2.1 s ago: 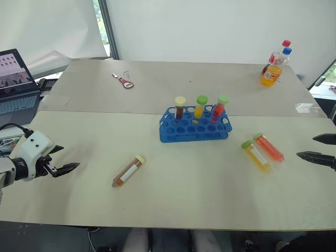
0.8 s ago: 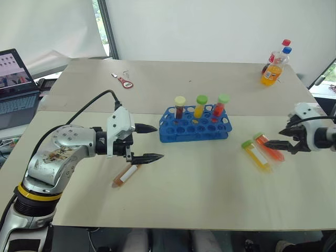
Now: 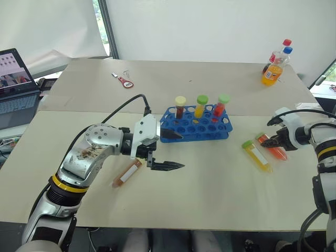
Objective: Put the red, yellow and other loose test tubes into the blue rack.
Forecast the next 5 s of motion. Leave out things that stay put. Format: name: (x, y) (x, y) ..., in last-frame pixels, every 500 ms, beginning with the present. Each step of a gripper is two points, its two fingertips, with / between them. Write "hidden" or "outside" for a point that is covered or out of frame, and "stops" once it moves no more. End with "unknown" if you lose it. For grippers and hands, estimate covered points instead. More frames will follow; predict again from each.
red test tube with green cap: (272, 146) (280, 123) (242, 103) (233, 108) (227, 110) (227, 114) (227, 119) (227, 123) (227, 123) hidden hidden
yellow test tube with green cap: (258, 156) (258, 156) (258, 156) (258, 156) (258, 156) (258, 156) (258, 156) (258, 157) (260, 157) (243, 141) (220, 119)
left gripper: (185, 166)/(184, 137) (182, 161)/(181, 134) (184, 154)/(179, 128) (185, 153)/(180, 127) (185, 151)/(179, 127) (187, 153)/(181, 128) (186, 161)/(183, 134) (185, 169)/(185, 141) (185, 181)/(186, 151) (178, 173)/(178, 144) (170, 162)/(167, 134)
right gripper: (260, 144)/(270, 138) (267, 121)/(278, 113) (234, 97)/(248, 94) (227, 102)/(240, 100) (222, 103)/(233, 102) (231, 113)/(245, 111) (243, 128)/(262, 122) (253, 142)/(274, 134) (250, 156)/(264, 149) (234, 138)/(245, 132) (213, 115)/(225, 111)

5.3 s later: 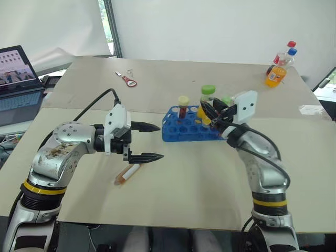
red test tube with green cap: hidden hidden hidden (227, 123) (227, 123) (227, 123) (228, 124) (229, 124) (235, 125) (232, 124) (232, 124)
yellow test tube with green cap: (207, 107) (204, 112) (203, 112) (204, 115) (206, 120) (206, 123) (207, 124) (208, 124) stops
brown test tube with cream cap: (129, 171) (129, 171) (129, 171) (129, 171) (129, 171) (130, 170) (131, 169) (130, 167) (150, 151) (191, 114) (194, 113)
left gripper: (164, 156)/(160, 129) (168, 153)/(163, 128) (168, 152)/(161, 128) (169, 148)/(160, 126) (162, 143)/(153, 122) (149, 155)/(137, 137) (142, 167)/(132, 153) (140, 166)/(134, 157) (160, 150)/(154, 141) (202, 111)/(193, 103) (205, 109)/(197, 102)
right gripper: (200, 101)/(214, 98) (198, 106)/(210, 104) (197, 107)/(209, 105) (199, 109)/(211, 109) (199, 119)/(216, 115) (194, 145)/(211, 130) (192, 165)/(201, 143) (193, 173)/(199, 147) (205, 164)/(214, 139) (211, 165)/(224, 142) (219, 163)/(237, 144)

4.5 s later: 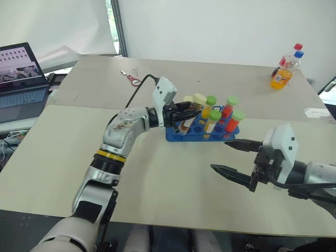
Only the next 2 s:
brown test tube with cream cap: (191, 114) (194, 113) (192, 115) (191, 117) (187, 123)
left gripper: (202, 111)/(193, 103) (205, 109)/(197, 102) (203, 111)/(194, 105) (200, 114)/(191, 108) (198, 123)/(184, 113)
right gripper: (211, 165)/(224, 142) (219, 163)/(237, 144) (221, 158)/(241, 140) (223, 153)/(244, 136) (225, 149)/(247, 134)

